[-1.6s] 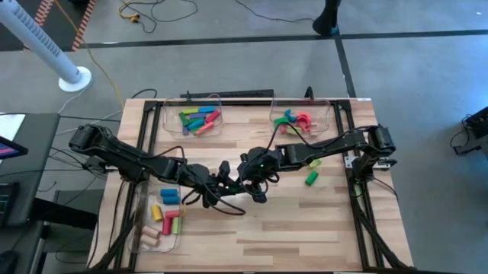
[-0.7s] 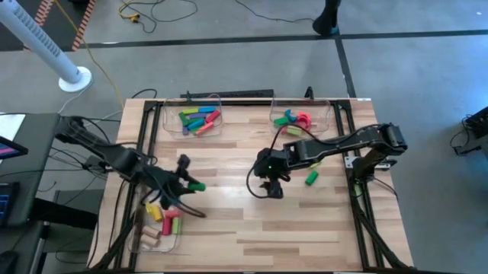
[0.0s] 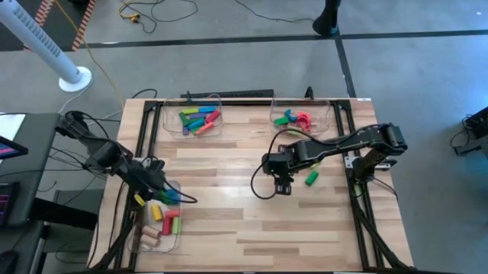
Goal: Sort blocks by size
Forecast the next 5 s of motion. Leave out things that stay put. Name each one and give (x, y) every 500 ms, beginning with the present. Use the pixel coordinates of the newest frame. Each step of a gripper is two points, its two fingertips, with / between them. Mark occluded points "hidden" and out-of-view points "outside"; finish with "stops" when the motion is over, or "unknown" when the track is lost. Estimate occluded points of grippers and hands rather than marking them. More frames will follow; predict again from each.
green cylinder block: (163, 195) (163, 200) (164, 204) (164, 209) stops
green half-round block: hidden hidden hidden (303, 153) (303, 153) hidden hidden hidden (290, 157) (278, 167) (266, 177)
robot's left gripper: (166, 193)/(163, 200) (166, 195)/(163, 201) (166, 194)/(164, 202) (167, 193)/(165, 203) (169, 195)/(166, 204) (172, 194)/(167, 204) (177, 197)/(172, 207) (186, 186)/(182, 197) (197, 175)/(194, 186) (218, 171)/(215, 180) (236, 172)/(233, 181)
robot's right gripper: (275, 182)/(276, 169) (297, 175)/(300, 163) (306, 161)/(312, 151) (305, 159)/(313, 150) (304, 155)/(312, 147) (301, 155)/(310, 148) (300, 159)/(307, 153) (299, 158)/(301, 157) (288, 161)/(289, 159) (274, 172)/(275, 170) (266, 182)/(267, 180)

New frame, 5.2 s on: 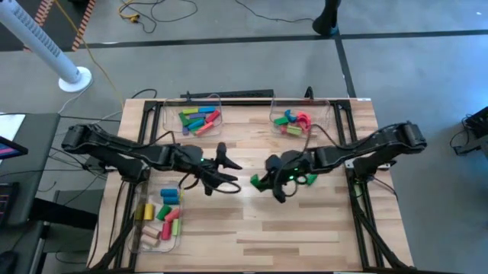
green half-round block: (258, 183) (246, 188) (237, 191) (236, 193) (236, 193) (239, 185) (243, 175) (246, 164) (247, 160) (247, 152) (250, 150)
robot's left gripper: (242, 170)/(238, 179) (237, 177)/(232, 186) (235, 185)/(229, 192) (239, 189)/(233, 197) (239, 190)/(234, 196) (238, 190)/(234, 196) (240, 180)/(237, 186) (246, 161)/(243, 168) (246, 156)/(243, 163) (247, 148)/(244, 156) (249, 147)/(247, 155)
robot's right gripper: (258, 187)/(258, 185) (246, 194)/(246, 191) (238, 196)/(237, 193) (236, 196)/(236, 193) (237, 197)/(236, 194) (242, 197)/(241, 188) (257, 189)/(256, 175) (273, 180)/(275, 165) (279, 173)/(282, 159) (269, 155)/(273, 142) (263, 154)/(267, 140)

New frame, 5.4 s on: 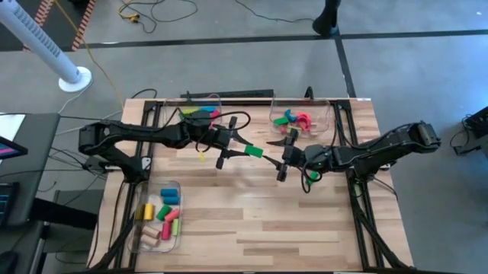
green half-round block: (254, 151) (254, 149) (254, 149) (255, 149) (256, 148) (257, 147) (275, 129) (296, 114) (303, 112) stops
robot's left gripper: (253, 147)/(250, 155) (253, 146)/(251, 154) (253, 145)/(251, 153) (253, 146)/(251, 154) (253, 146)/(251, 154) (253, 142)/(251, 153) (252, 147)/(249, 158) (250, 171)/(245, 182) (247, 184)/(241, 195) (244, 191)/(238, 201) (243, 192)/(236, 202)
robot's right gripper: (262, 155)/(267, 142) (260, 156)/(264, 142) (249, 155)/(253, 142) (253, 154)/(256, 143) (254, 153)/(256, 144) (255, 152)/(258, 143) (271, 135)/(275, 128) (296, 118)/(303, 114) (304, 119)/(311, 115) (301, 118)/(311, 112) (297, 123)/(306, 116)

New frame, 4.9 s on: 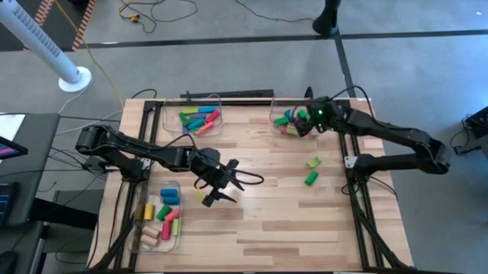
light green arch block: (313, 162) (313, 162) hidden hidden hidden hidden hidden hidden (273, 165) (267, 156) (260, 149)
robot's left gripper: (243, 192)/(236, 202) (243, 191)/(237, 201) (244, 188)/(238, 198) (244, 186)/(239, 197) (244, 186)/(238, 196) (243, 186)/(237, 197) (243, 186)/(238, 196) (247, 180)/(242, 191) (254, 162)/(251, 173) (256, 150)/(256, 161) (256, 145)/(257, 157)
robot's right gripper: (298, 119)/(308, 113) (297, 144)/(305, 137) (304, 166)/(312, 158) (308, 170)/(316, 162) (307, 168)/(315, 160) (304, 167)/(309, 162) (303, 169)/(306, 167) (288, 171)/(290, 168) (268, 166)/(269, 163) (264, 157)/(265, 154) (262, 152)/(262, 149)

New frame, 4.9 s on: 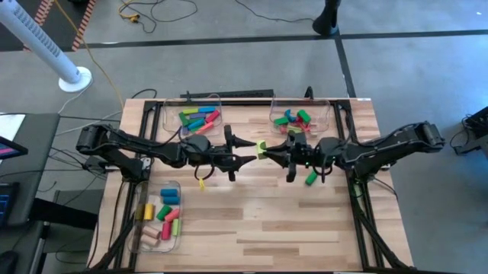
light green arch block: (262, 149) (253, 149) (253, 148) (254, 149) (253, 142) (264, 128) (281, 112) (284, 112) (284, 115) stops
robot's left gripper: (256, 145)/(257, 157) (256, 142)/(257, 154) (254, 140)/(256, 148) (255, 141)/(256, 148) (254, 140)/(255, 147) (251, 113)/(253, 121) (276, 105)/(278, 112) (282, 104)/(283, 110) (282, 107)/(284, 115) (282, 114)/(283, 123) (277, 133)/(274, 143)
robot's right gripper: (263, 153)/(264, 150) (254, 151)/(255, 148) (254, 151)/(255, 147) (254, 153)/(255, 148) (265, 158)/(269, 148) (275, 175)/(279, 165) (281, 180)/(286, 170) (290, 187)/(295, 178) (291, 189)/(296, 180) (301, 195)/(305, 184) (312, 191)/(313, 180)

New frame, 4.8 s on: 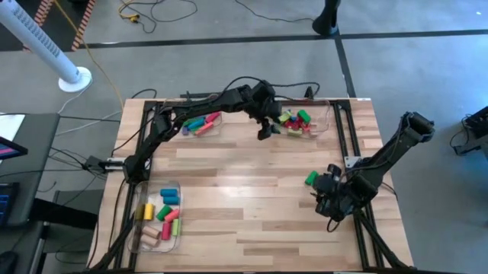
robot's left gripper: (281, 124)/(280, 133) (266, 141)/(262, 150) (251, 153)/(246, 161) (245, 139)/(239, 149) (219, 128)/(214, 140) (210, 129)/(208, 141) (211, 134)/(209, 146) (211, 135)/(209, 146) (212, 138)/(210, 149) (224, 155)/(221, 166) (238, 169)/(232, 179)
robot's right gripper: (311, 192)/(314, 182) (314, 184)/(313, 173) (317, 181)/(315, 171) (318, 183)/(316, 173) (318, 182)/(316, 172) (316, 180)/(315, 170) (315, 178)/(314, 168) (305, 181)/(304, 171) (304, 179)/(304, 170) (290, 180)/(290, 173) (267, 185)/(267, 178)

